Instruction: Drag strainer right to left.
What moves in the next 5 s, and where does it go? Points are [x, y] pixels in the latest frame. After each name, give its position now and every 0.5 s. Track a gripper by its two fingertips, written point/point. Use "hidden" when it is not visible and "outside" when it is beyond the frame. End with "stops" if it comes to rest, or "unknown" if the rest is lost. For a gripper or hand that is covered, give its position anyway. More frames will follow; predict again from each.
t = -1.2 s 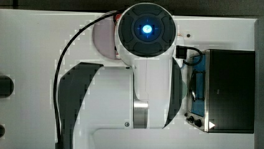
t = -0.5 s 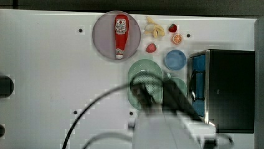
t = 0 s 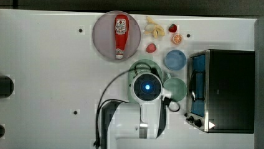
green oval strainer: [145, 85] [145, 85] [140, 85] [136, 86] [130, 89] [113, 92] [95, 89] [78, 90] [67, 91] [60, 89] [52, 88]
gripper: [145, 105]/[138, 86] [137, 102]/[134, 85] [131, 93]/[129, 77] [126, 99]/[124, 83] [120, 99]/[119, 83] [101, 101]/[101, 84] [83, 98]/[84, 82] [69, 97]/[69, 80] [62, 94]/[64, 77] [50, 94]/[52, 78] [43, 98]/[44, 81]

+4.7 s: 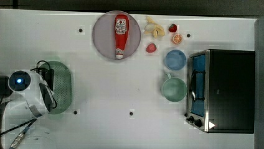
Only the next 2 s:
gripper: [44, 94]/[45, 77] [49, 98]/[48, 81] [71, 76]/[61, 54] [193, 93]/[180, 63] [198, 100]/[185, 73]

